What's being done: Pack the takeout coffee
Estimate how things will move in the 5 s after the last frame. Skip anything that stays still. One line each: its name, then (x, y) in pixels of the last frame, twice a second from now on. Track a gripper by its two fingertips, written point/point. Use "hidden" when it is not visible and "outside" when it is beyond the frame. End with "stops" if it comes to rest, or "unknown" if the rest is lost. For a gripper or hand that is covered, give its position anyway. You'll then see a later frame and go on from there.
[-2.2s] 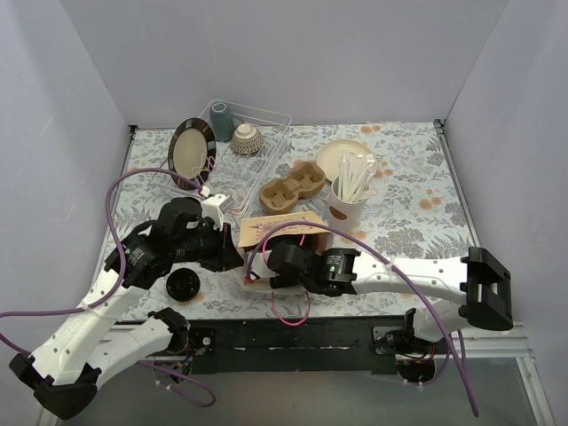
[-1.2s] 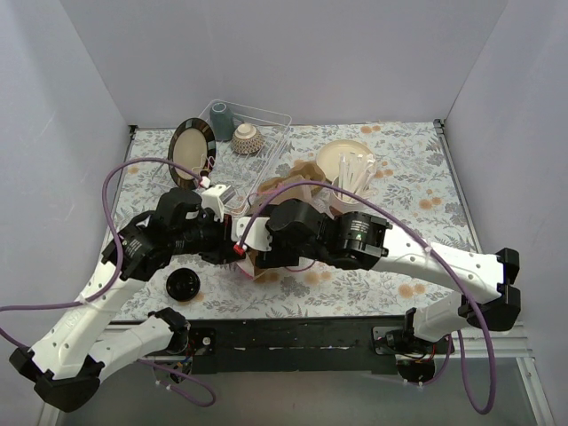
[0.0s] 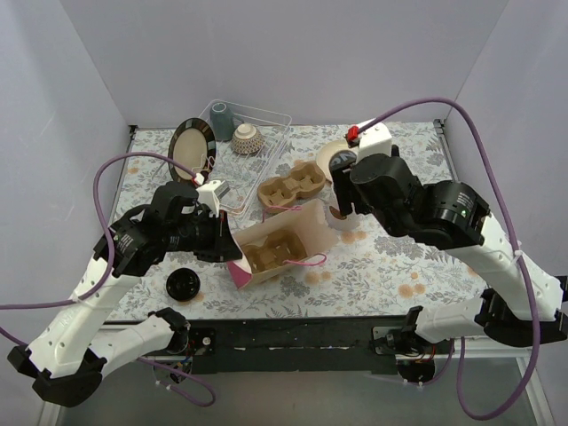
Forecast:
paper bag with pink handles: (280, 246) (275, 252) (273, 253) (272, 251) (270, 250) (267, 249) (265, 248) (265, 248) (265, 248) (266, 249) (272, 253)
black lidded coffee cup: (346, 170) (353, 244) (358, 273) (358, 275) (359, 271) (361, 267) stops
brown cardboard cup carrier: (273, 252) (266, 256) (262, 255) (262, 256) (262, 256) (261, 256) (261, 256) (261, 256) (261, 256) (263, 258) (271, 264)
robot's left gripper: (241, 254)/(243, 254) (233, 258)/(235, 259) (230, 257)/(232, 257) (230, 257)/(232, 257) (230, 260)/(233, 260) (226, 258)/(234, 258) (210, 248)/(236, 248) (213, 255)/(237, 249) (203, 232)/(233, 232) (229, 238)/(244, 238) (248, 251)/(259, 247)
robot's right gripper: (341, 189)/(373, 178) (347, 246)/(374, 241) (347, 274)/(373, 270) (345, 273)/(371, 269) (346, 269)/(375, 263) (350, 264)/(382, 258) (350, 256)/(382, 251) (354, 253)/(385, 248) (355, 256)/(384, 252) (320, 219)/(343, 219) (306, 200)/(327, 203)

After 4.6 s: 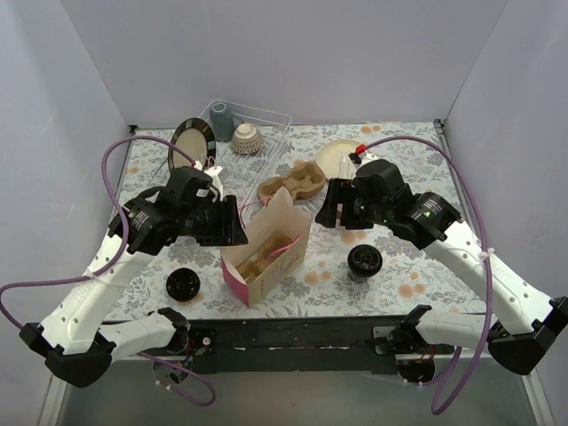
paper bag with pink handles: (266, 249) (273, 254) (271, 256) (268, 256) (268, 256) (268, 259) (268, 264) (275, 263) (272, 262) stops
brown cardboard cup carrier: (264, 258) (272, 265) stops
robot's left gripper: (233, 240)/(247, 240) (249, 251)/(262, 247) (239, 231)/(264, 227) (244, 187)/(270, 194) (280, 171)/(292, 195) (297, 190)/(299, 213) (299, 206)/(299, 216) (288, 201)/(289, 203) (251, 206)/(253, 206) (244, 206)/(245, 205) (238, 193)/(240, 192)
robot's right gripper: (317, 217)/(340, 218) (303, 194)/(323, 197) (307, 184)/(328, 189) (326, 223)/(342, 229) (323, 229)/(340, 233) (338, 223)/(357, 226) (339, 224)/(359, 225) (340, 224)/(361, 226) (350, 233)/(374, 233) (337, 222)/(357, 222) (329, 212)/(348, 212)

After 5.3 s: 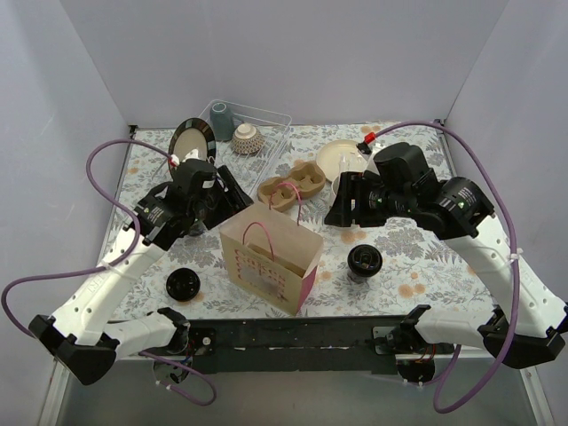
paper bag with pink handles: (270, 258) (270, 258) (271, 259) (271, 255) (280, 234) (284, 222) stops
robot's left gripper: (231, 212)/(251, 200) (224, 211)/(247, 210) (244, 211)/(253, 212) (249, 212)/(251, 212) (230, 202)/(240, 199) (222, 210)/(239, 205) (225, 209)/(247, 201) stops
robot's right gripper: (326, 219)/(345, 219) (334, 227)/(361, 226) (347, 229)/(377, 230) (362, 239)/(388, 242) (358, 248)/(383, 251) (356, 249)/(381, 253) (352, 251)/(378, 255) (351, 253)/(379, 256) (354, 255)/(383, 258) stops

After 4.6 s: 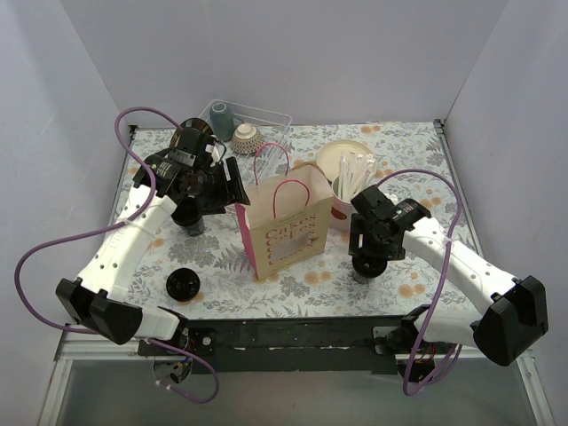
paper bag with pink handles: (284, 222) (284, 222) (284, 222) (284, 222) (285, 222) (289, 220) (293, 218) (296, 218) (293, 233) (290, 248) (293, 255)
black lidded coffee cup: (367, 265) (367, 265) (371, 251) (377, 228) (378, 208) (359, 212) (339, 215) (321, 218) hidden hidden hidden
brown cardboard cup carrier: hidden hidden hidden hidden hidden hidden hidden (293, 223) (290, 234) (288, 245) (290, 249)
robot's left gripper: (225, 210)/(249, 202) (225, 211)/(248, 202) (226, 212)/(246, 205) (230, 211)/(249, 204) (239, 208)/(246, 205) (247, 209)/(249, 209) (252, 195)/(253, 195) (265, 199)/(267, 199) (260, 216)/(261, 218) (256, 233)/(257, 235) (258, 235)/(259, 237)
robot's right gripper: (357, 254)/(387, 257) (356, 256)/(385, 259) (360, 258)/(384, 260) (362, 236)/(388, 236) (372, 198)/(401, 192) (349, 182)/(371, 162) (338, 213)/(350, 187) (325, 232)/(336, 206) (307, 239)/(318, 210) (307, 260)/(315, 233) (307, 267)/(312, 239)

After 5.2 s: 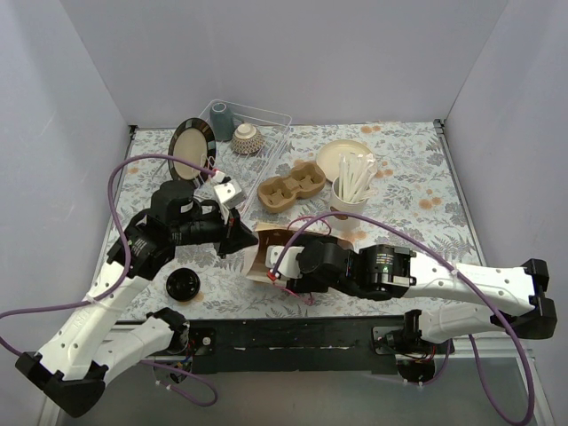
robot's left gripper: (258, 239)/(259, 240) (257, 240)/(258, 241) (256, 240)/(257, 242) (256, 239)/(258, 241) (253, 217)/(262, 233) (257, 214)/(266, 231) (247, 226)/(261, 235) (246, 240)/(258, 242) (257, 250)/(258, 250) (258, 246)/(259, 247) (260, 250)/(261, 251)
robot's right gripper: (305, 270)/(309, 242) (304, 268)/(306, 241) (300, 263)/(302, 237) (309, 260)/(311, 234) (305, 267)/(305, 240) (305, 267)/(305, 241) (304, 266)/(306, 240) (304, 267)/(307, 240) (309, 266)/(312, 239) (321, 271)/(322, 244) (319, 267)/(318, 242)

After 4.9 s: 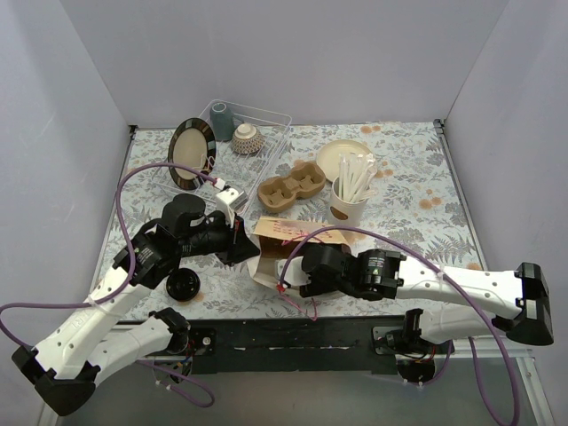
robot's left gripper: (260, 250)/(261, 251) (260, 252)/(261, 253) (260, 256)/(261, 257) (263, 255)/(264, 257) (263, 260)/(264, 261) stops
robot's right gripper: (321, 270)/(319, 244) (317, 258)/(317, 233) (314, 261)/(313, 236) (317, 262)/(315, 237) (315, 265)/(311, 241) (308, 262)/(306, 238) (305, 263)/(304, 239) (306, 263)/(306, 237) (309, 264)/(311, 234) (309, 262)/(314, 234) (308, 259)/(315, 231)

